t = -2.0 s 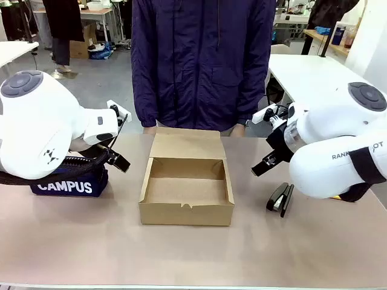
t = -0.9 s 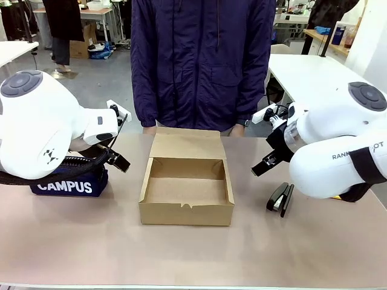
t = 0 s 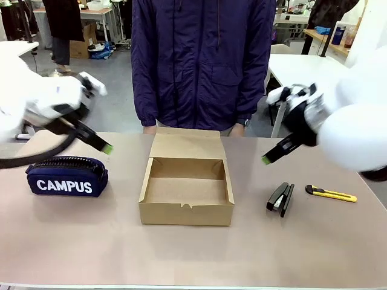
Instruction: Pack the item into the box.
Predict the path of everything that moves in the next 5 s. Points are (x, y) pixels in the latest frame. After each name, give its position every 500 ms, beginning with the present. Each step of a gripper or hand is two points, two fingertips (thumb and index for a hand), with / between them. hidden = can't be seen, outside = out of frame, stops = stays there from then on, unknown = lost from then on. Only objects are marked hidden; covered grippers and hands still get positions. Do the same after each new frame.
hand on the right: (230, 138)/(234, 146) (229, 138)/(233, 146) (228, 138)/(232, 146) (228, 136)/(232, 143) (228, 127)/(232, 131) (275, 135)/(292, 146) (293, 150)/(318, 165) (295, 152)/(320, 167) stops
robot's left gripper: (110, 152)/(93, 138) (52, 112)/(45, 114) (3, 112)/(5, 130) (25, 74)/(32, 102) (32, 80)/(36, 108) stops
robot's right gripper: (285, 147)/(264, 160) (351, 132)/(331, 131) outside outside outside outside outside outside (379, 169)/(385, 153) (371, 171)/(367, 181) (365, 158)/(366, 181)

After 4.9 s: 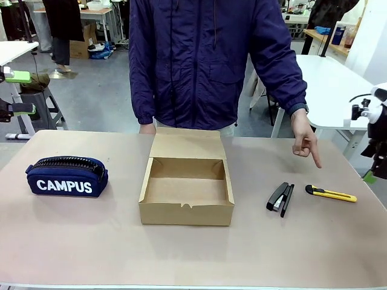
yellow utility knife: (331, 194) (331, 194) (331, 194) (331, 194) (331, 194) (331, 194) (331, 194) (331, 193) (339, 190) (352, 185) (363, 179)
hand on the left: (155, 137)/(150, 144) (155, 137)/(150, 144) (155, 137)/(151, 144) (155, 137)/(151, 144) (155, 137)/(151, 144) (155, 137)/(151, 144) (156, 137)/(151, 144) (157, 137)/(152, 144) (161, 137)/(156, 145) (166, 137)/(161, 145) (163, 138)/(158, 146)
hand on the right: (295, 152)/(320, 167) (295, 152)/(320, 168) (294, 152)/(319, 169) (293, 152)/(318, 169) (293, 152)/(317, 169) (293, 152)/(316, 169) (293, 152)/(317, 169) (294, 153)/(317, 170) (289, 149)/(309, 164) (279, 142)/(295, 154) (244, 120)/(247, 127)
robot's right gripper: (366, 157)/(366, 180) (365, 158)/(366, 181) (350, 168)/(352, 188) (330, 177)/(335, 196) (324, 181)/(329, 199) (326, 181)/(331, 198) (327, 191)/(329, 196) (331, 195)/(331, 196) (332, 193)/(334, 198) (341, 190)/(344, 195) (365, 176)/(369, 183)

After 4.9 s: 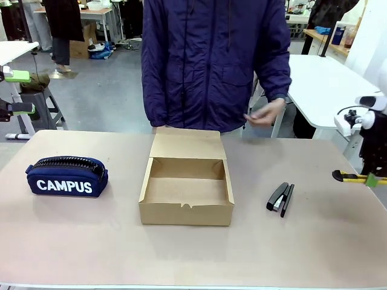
yellow utility knife: (363, 179) (363, 175) (342, 159) (274, 149) (207, 162) (191, 178) (192, 184) (193, 187) (192, 191) stops
hand on the left: (166, 138)/(161, 146) (152, 139)/(147, 147) (147, 141)/(143, 149) (148, 141)/(143, 149) (155, 141)/(151, 149) (164, 140)/(159, 148) stops
hand on the right: (247, 117)/(250, 123) (232, 133)/(236, 141) (227, 138)/(231, 146) (227, 139)/(231, 147) (231, 139)/(235, 147) (236, 140)/(240, 147) stops
robot's right gripper: (363, 180)/(368, 186) (363, 173)/(367, 180) (349, 164)/(353, 171) (276, 144)/(280, 152) (204, 160)/(206, 166) (191, 178)/(191, 185) (195, 184)/(196, 190) (194, 180)/(195, 191) (194, 176)/(196, 193) (193, 174)/(196, 193) (201, 156)/(202, 171)

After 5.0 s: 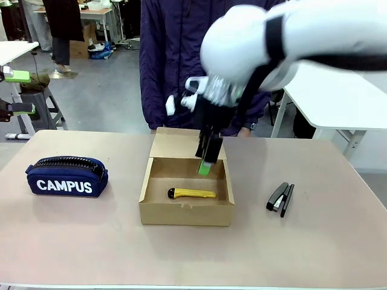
hand on the left: (164, 139)/(160, 147) (163, 139)/(158, 147) (163, 139)/(158, 147) (163, 139)/(158, 147) (163, 139)/(158, 147) (164, 133)/(159, 141) outside (182, 145)/(171, 161) stops
hand on the right: (237, 139)/(241, 147) (235, 139)/(239, 147) (234, 139)/(238, 146) (233, 138)/(237, 146) (233, 138)/(236, 146) (232, 134)/(235, 142) outside (195, 144)/(203, 163) (194, 147)/(203, 165) stops
robot's left gripper: (29, 78)/(34, 106) (30, 78)/(34, 106) (30, 78)/(34, 106) (30, 78)/(34, 106) (30, 78)/(34, 106) (30, 78)/(34, 106) (30, 78)/(34, 106) (30, 78)/(34, 106) (30, 78)/(34, 106) (30, 78)/(34, 106) (50, 85)/(52, 111)
robot's right gripper: (201, 156)/(202, 171) (268, 124)/(270, 116) (363, 149)/(371, 124) (373, 154)/outside (373, 156)/outside (373, 156)/outside (373, 156)/outside (373, 156)/outside (373, 156)/outside (373, 156)/outside (354, 153)/(364, 126)

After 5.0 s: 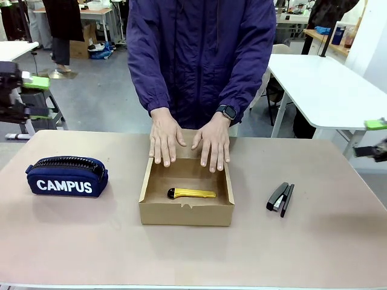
hand on the left: (185, 146)/(174, 161) (176, 103)/(176, 113) (164, 125)/(161, 134) (160, 134)/(155, 142) stops
hand on the right: (192, 149)/(203, 166) (218, 107)/(218, 119) (230, 125)/(232, 134) (235, 132)/(238, 140) stops
robot's left gripper: (50, 85)/(52, 111) (108, 106)/(101, 125) (132, 136)/(121, 150) (137, 143)/(125, 156) (139, 142)/(127, 155) (150, 140)/(141, 156) (159, 141)/(154, 159) (162, 137)/(160, 156) (164, 142)/(163, 153) stops
robot's right gripper: (354, 153)/(364, 126) (282, 143)/(282, 119) (248, 155)/(239, 134) (244, 159)/(235, 139) (244, 160)/(234, 139) (231, 159)/(223, 140) (219, 158)/(214, 136) (217, 159)/(213, 136) (214, 156)/(211, 140) stops

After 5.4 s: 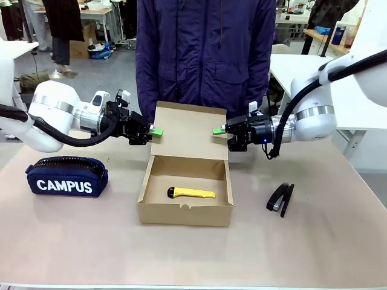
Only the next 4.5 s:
cardboard box with hinged lid: (187, 166) (187, 161) (187, 161) (187, 161) (187, 163) (187, 165) (187, 168) (187, 171) (187, 176) (187, 181)
robot's left gripper: (163, 134)/(162, 140) (163, 135)/(162, 140) (161, 124)/(159, 127) (161, 127)/(160, 131) (161, 126)/(160, 129) (162, 117)/(161, 117) (161, 117)/(161, 116) (160, 126)/(160, 122) (160, 136)/(161, 131) (160, 146)/(161, 140)
robot's right gripper: (215, 145)/(213, 132) (217, 139)/(214, 129) (216, 140)/(214, 134) (216, 140)/(214, 134) (216, 139)/(214, 134) (217, 121)/(216, 122) (218, 121)/(217, 127) (218, 125)/(217, 134) (216, 133)/(216, 145) (216, 138)/(216, 151)

